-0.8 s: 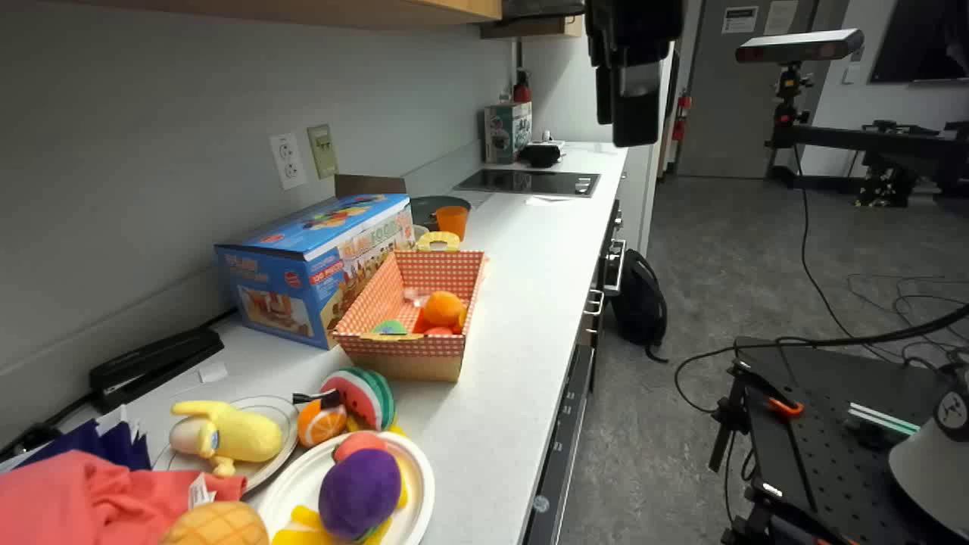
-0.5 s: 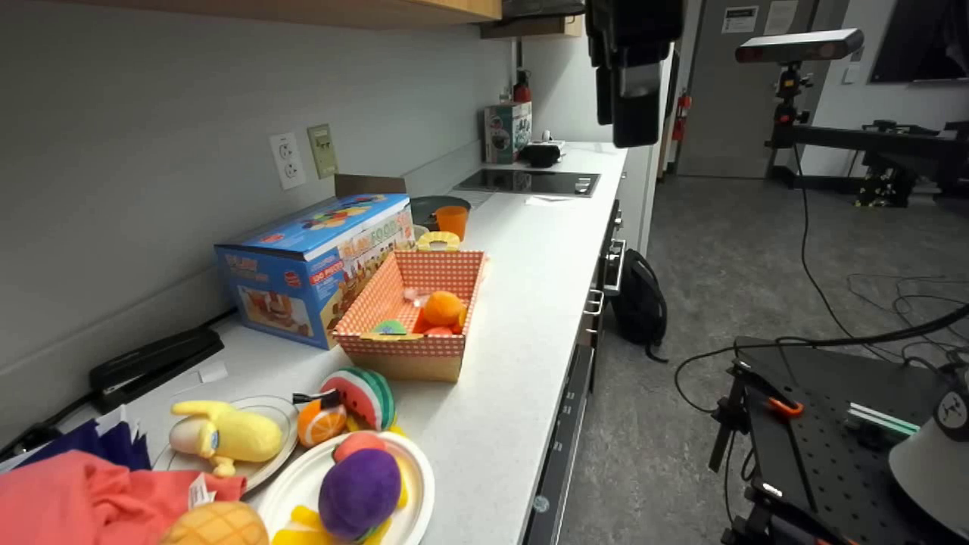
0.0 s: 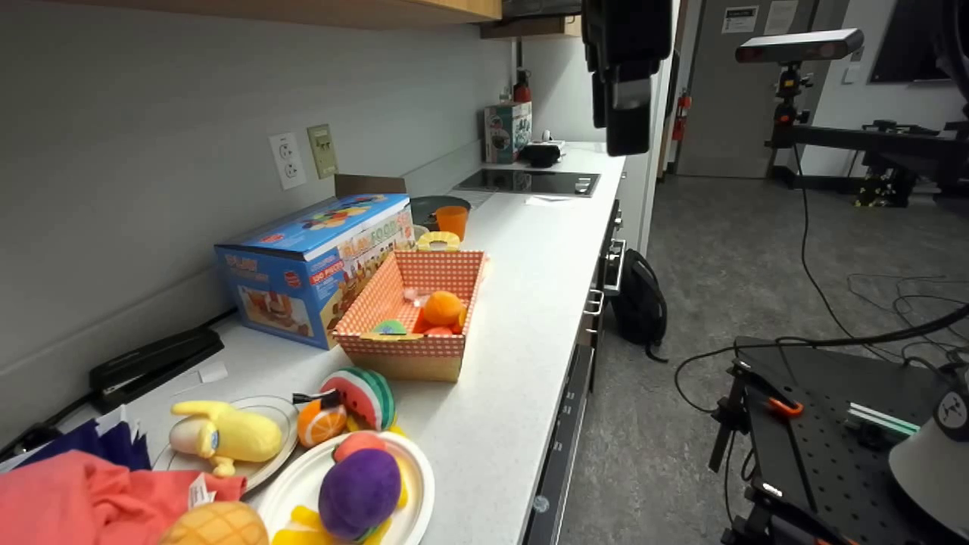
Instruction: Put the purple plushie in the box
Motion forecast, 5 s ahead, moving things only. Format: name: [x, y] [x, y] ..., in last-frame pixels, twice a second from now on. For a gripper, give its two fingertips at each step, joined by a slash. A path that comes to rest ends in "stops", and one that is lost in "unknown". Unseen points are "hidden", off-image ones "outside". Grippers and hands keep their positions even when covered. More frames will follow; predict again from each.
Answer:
purple plushie: [360, 492] [360, 492] [360, 492] [360, 492] [360, 492] [360, 492] [360, 492] [358, 493] [378, 406] [403, 297] [430, 201]
gripper: [608, 123]/[623, 150] [545, 199]/[541, 244] [481, 266]/[466, 319] [420, 322]/[397, 387] [391, 378]/[362, 451] [382, 426]/[350, 505] [382, 453]/[349, 533] [377, 472]/[356, 518] [352, 450]/[342, 468] [374, 288]/[363, 299] [442, 202]/[433, 208]

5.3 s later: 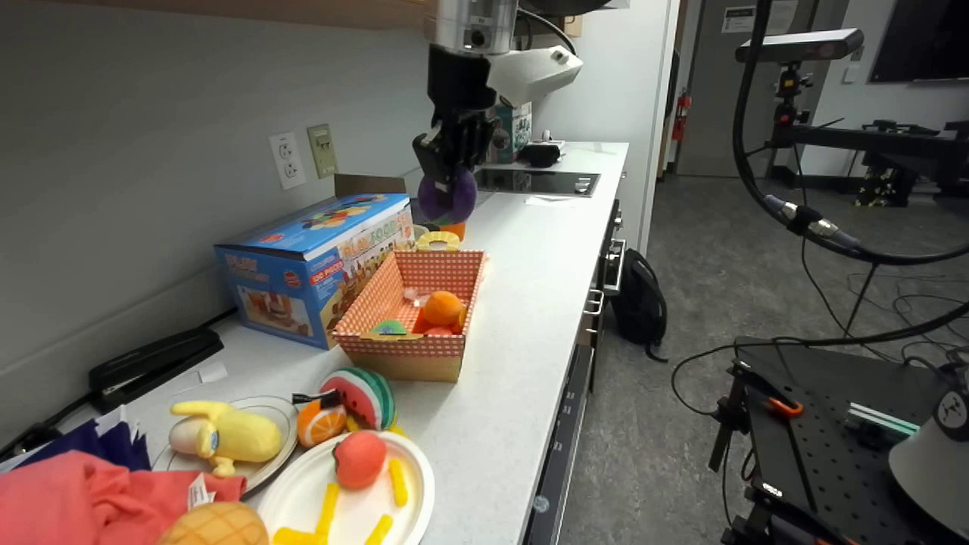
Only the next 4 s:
purple plushie: [447, 195] [461, 232] [465, 285] [455, 288] stops
gripper: [456, 197]/[447, 203] [470, 232]/[460, 238] [473, 288]/[464, 294] [461, 292]/[451, 298] [465, 279]/[433, 300] [458, 250]/[421, 281] [468, 224]/[432, 260] stops

